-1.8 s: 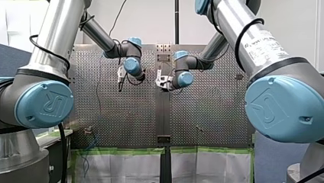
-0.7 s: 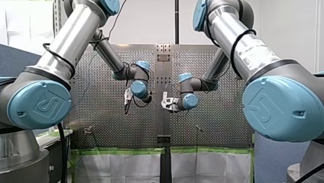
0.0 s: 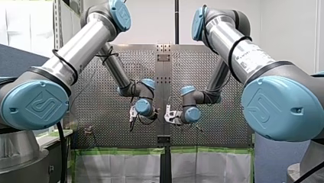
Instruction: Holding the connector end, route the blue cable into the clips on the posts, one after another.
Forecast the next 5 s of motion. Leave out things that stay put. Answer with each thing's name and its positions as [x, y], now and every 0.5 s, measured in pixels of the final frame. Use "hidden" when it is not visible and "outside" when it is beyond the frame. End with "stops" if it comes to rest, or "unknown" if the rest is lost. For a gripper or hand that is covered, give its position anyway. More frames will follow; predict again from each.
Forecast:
blue cable: [97, 67] [103, 65] [105, 67] [110, 72] [113, 76] [115, 75] [120, 73] [120, 71] [120, 69] stops
robot's left gripper: [156, 115] [157, 128] [160, 128] [162, 140] [164, 148] [169, 148] [179, 153] [180, 147] [183, 142] [185, 140] [193, 136]
robot's right gripper: [175, 121] [181, 130] [185, 136] [189, 149] [194, 151] [201, 150] [210, 146] [210, 145] [208, 140] [214, 132] [219, 130]

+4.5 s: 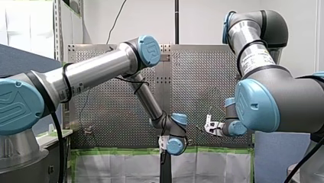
robot's left gripper: [185, 140] [193, 136] [192, 140] [192, 137] [196, 135] [197, 132] [201, 131] [198, 133] [192, 132] [195, 129] [195, 133]
robot's right gripper: [214, 132] [219, 130] [220, 131] [222, 134] [223, 131] [227, 131] [228, 131] [228, 131] [224, 130] [224, 127] [224, 127]

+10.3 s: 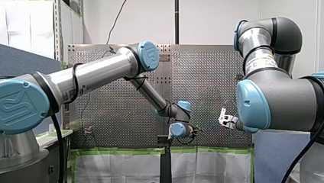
robot's left gripper: [196, 133] [199, 132] [199, 133] [199, 133] [198, 132] [197, 123] [194, 110] [188, 104] [178, 99] [168, 92] [163, 87]

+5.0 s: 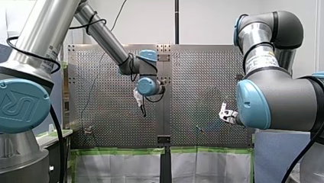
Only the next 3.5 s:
robot's left gripper: [163, 87] [157, 84] [151, 82] stops
robot's right gripper: [226, 118] [228, 106] [224, 93] stops

